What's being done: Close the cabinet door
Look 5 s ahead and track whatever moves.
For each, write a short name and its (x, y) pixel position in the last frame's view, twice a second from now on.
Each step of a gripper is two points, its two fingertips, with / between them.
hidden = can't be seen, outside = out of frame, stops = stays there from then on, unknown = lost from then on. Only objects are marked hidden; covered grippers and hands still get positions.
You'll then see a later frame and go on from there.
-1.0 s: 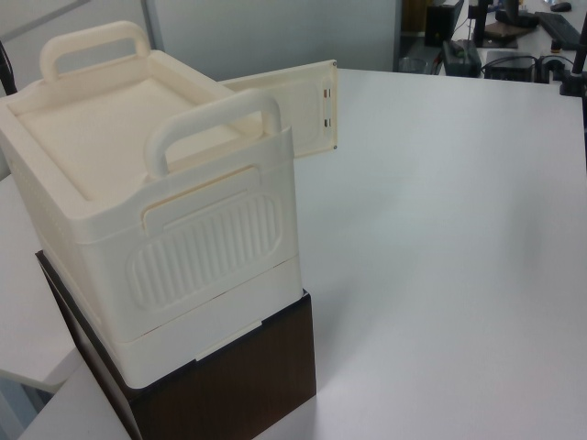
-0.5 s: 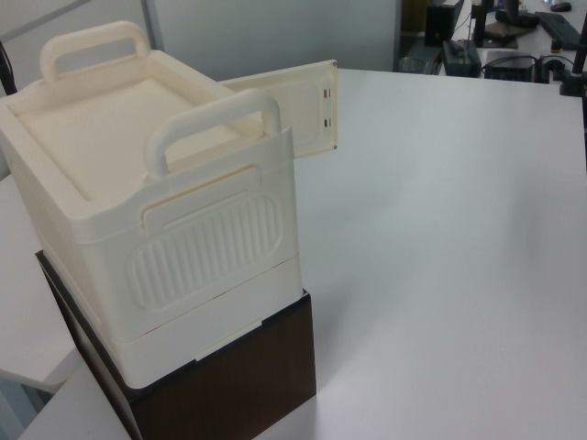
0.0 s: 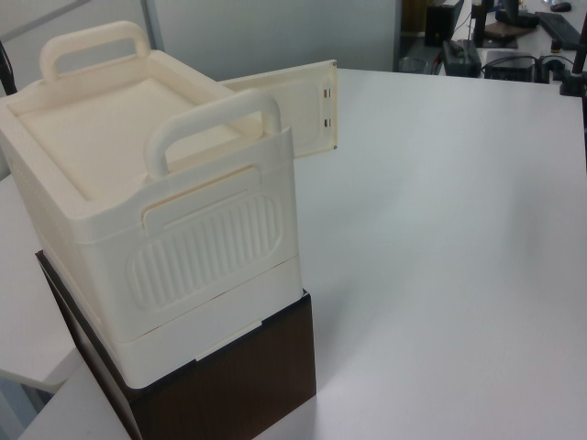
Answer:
cream plastic cabinet door: (257, 120) (257, 120) (257, 120) (257, 120) (257, 120) (257, 120) (257, 120) (257, 120) (258, 121) (259, 132) (259, 149)
gripper: (491, 7)/(480, 18) (491, 7)/(480, 18) (488, 16)/(482, 21) (483, 20)/(479, 23) (470, 27)/(469, 30) (451, 38)/(454, 40) (413, 45)/(417, 48) (364, 54)/(364, 55) (328, 66)/(327, 67) (310, 81)/(310, 81) (307, 140)/(307, 141)

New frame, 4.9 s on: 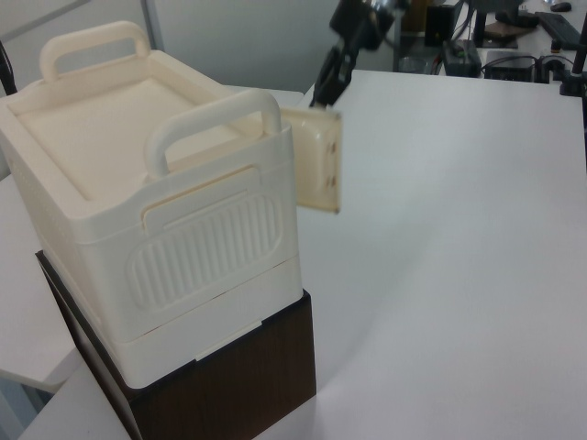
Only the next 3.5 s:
gripper: (308, 125)/(308, 126) (297, 155)/(297, 157) (296, 188)/(298, 192) (318, 153)/(321, 164) (383, 104)/(389, 127) (434, 48)/(430, 66) (458, 21)/(442, 35) (460, 18)/(443, 29)

